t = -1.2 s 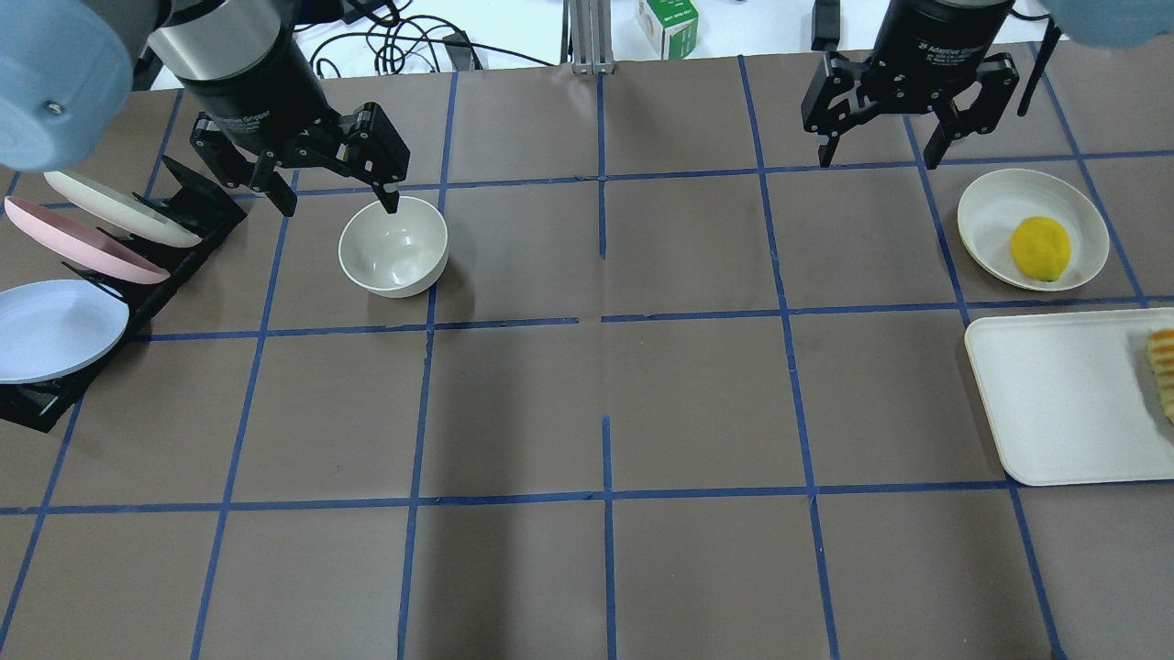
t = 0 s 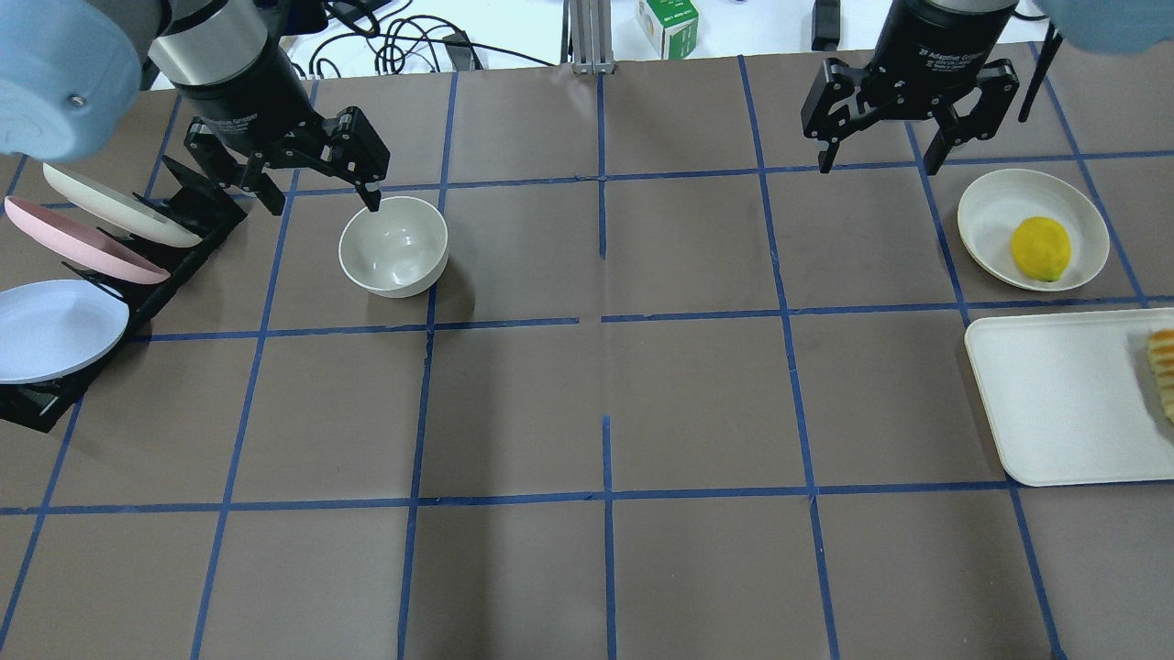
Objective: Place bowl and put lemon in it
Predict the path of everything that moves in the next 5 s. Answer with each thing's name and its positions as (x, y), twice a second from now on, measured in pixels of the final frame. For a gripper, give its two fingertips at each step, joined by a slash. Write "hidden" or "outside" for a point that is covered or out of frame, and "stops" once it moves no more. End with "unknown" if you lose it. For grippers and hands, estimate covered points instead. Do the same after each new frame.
white bowl: (393, 246) (393, 246) (393, 246) (393, 245) (395, 244) (398, 242) (406, 234) (472, 234) (566, 260) (592, 278) (593, 286)
yellow lemon: (1040, 247) (1040, 247) (1040, 247) (1040, 247) (1040, 247) (1040, 247) (1040, 247) (1040, 247) (1040, 247) (1045, 249) (1024, 208)
robot's left gripper: (277, 207)/(359, 203) (294, 209)/(359, 207) (312, 240)/(370, 238) (324, 259)/(376, 257) (350, 261)/(365, 260) (362, 256)/(362, 256) (360, 246)/(360, 246) (453, 253)/(453, 253) (536, 285)/(536, 285) (548, 297)/(548, 297) (542, 298)/(555, 294)
robot's right gripper: (825, 167)/(922, 169) (822, 163)/(918, 165) (858, 160)/(952, 165) (962, 135)/(1052, 138) (1007, 155)/(1090, 154) (1014, 176)/(1087, 170) (995, 198)/(1061, 191) (997, 218)/(1061, 207) (999, 236)/(1062, 225) (1019, 238)/(1062, 232) (1004, 195)/(1048, 190)

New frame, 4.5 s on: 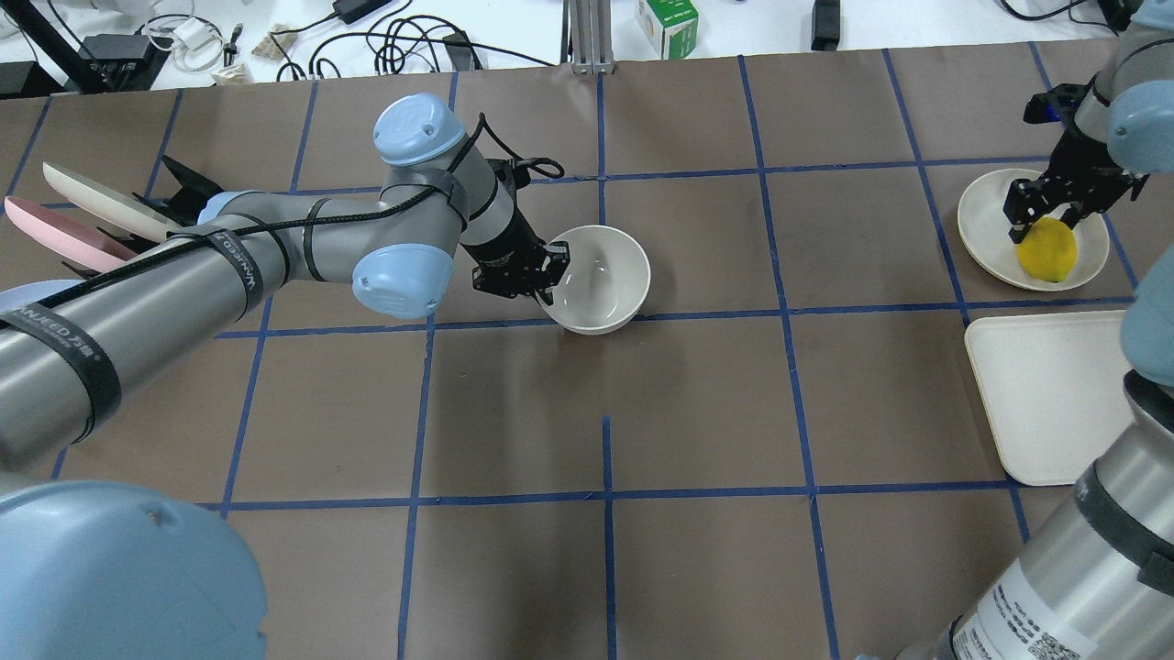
yellow lemon: (1046, 249) (1022, 204) (933, 173) (745, 187) (626, 224) (603, 254) (600, 279) (600, 296) (591, 290) stops
robot's left gripper: (548, 298)/(548, 298) (541, 297)/(555, 292) (428, 231)/(494, 219) (305, 202)/(389, 197) (289, 205)/(376, 201) stops
robot's right gripper: (1019, 236)/(1062, 230) (999, 191)/(1044, 186) (844, 152)/(889, 151) (702, 166)/(746, 173) (605, 209)/(648, 216) (585, 239)/(628, 245) (582, 269)/(624, 274) (583, 283)/(625, 288) (573, 280)/(629, 287) (591, 247)/(659, 253) (752, 173)/(832, 175)

